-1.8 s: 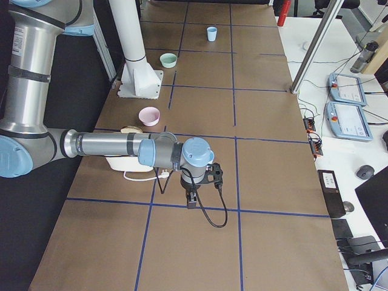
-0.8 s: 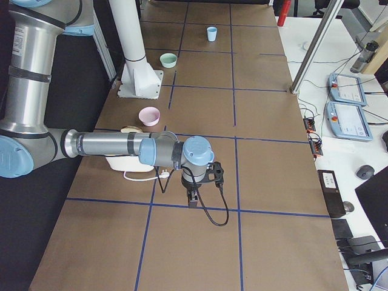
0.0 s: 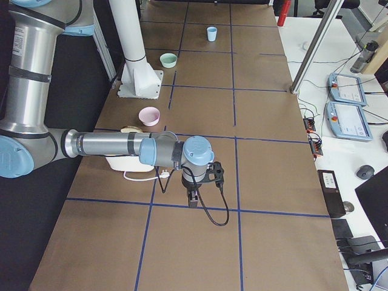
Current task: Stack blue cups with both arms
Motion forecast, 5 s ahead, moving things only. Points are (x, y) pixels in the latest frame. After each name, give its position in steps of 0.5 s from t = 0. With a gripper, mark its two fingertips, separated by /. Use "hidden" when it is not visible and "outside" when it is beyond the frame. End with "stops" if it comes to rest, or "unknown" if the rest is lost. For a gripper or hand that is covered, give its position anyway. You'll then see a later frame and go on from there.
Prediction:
light blue cup: (212, 34) (212, 34) (212, 34) (212, 35) (214, 38) (216, 41) (213, 56) (209, 71) (207, 79) stops
robot's left gripper: (218, 1)/(216, 6) (214, 16)/(213, 21) (211, 24)/(210, 29) (210, 28)/(210, 32) (210, 32)/(210, 32) (216, 38)/(216, 38) (216, 53)/(216, 53) (208, 69)/(208, 69) (206, 75)/(206, 76) (207, 66)/(208, 73) (216, 38)/(214, 45)
robot's right gripper: (189, 182)/(191, 203) (189, 183)/(191, 204) (189, 183)/(191, 204) (189, 183)/(191, 204) (189, 183)/(191, 204) (189, 183)/(191, 204) (189, 183)/(191, 204) (189, 183)/(191, 204) (189, 183)/(191, 204) (193, 179)/(196, 200) (203, 170)/(207, 191)

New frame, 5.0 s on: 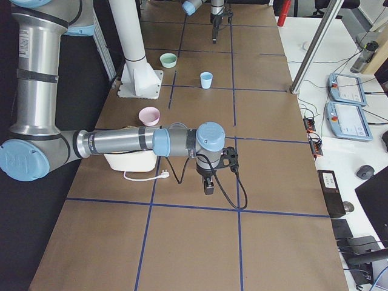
light blue cup: hidden hidden (206, 159) (206, 159) (206, 159) (206, 159) (208, 155) (218, 127) (216, 102) (211, 79) (208, 70)
robot's left gripper: (216, 37)/(214, 44) (222, 5)/(218, 11) outside outside stops
robot's right gripper: (203, 170)/(207, 190) (208, 162)/(210, 182) (211, 153)/(213, 172) (212, 150)/(213, 167) (210, 156)/(211, 173) (206, 160)/(207, 175) (206, 163)/(207, 164) (216, 136)/(216, 137) (220, 95)/(220, 95) (210, 73)/(209, 73) (206, 72)/(205, 72)

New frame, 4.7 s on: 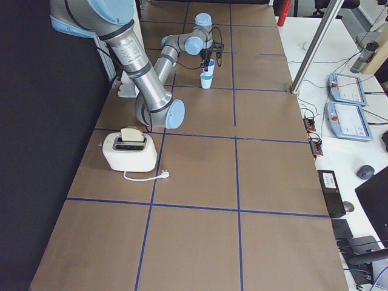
light blue cup: (208, 67) (207, 72) (207, 77) stops
robot's right gripper: (207, 71)/(207, 71) (204, 74)/(204, 74) (206, 72)/(204, 78) (225, 81)/(224, 93) (236, 121)/(240, 137) (213, 168)/(219, 188) (190, 188)/(193, 210) stops

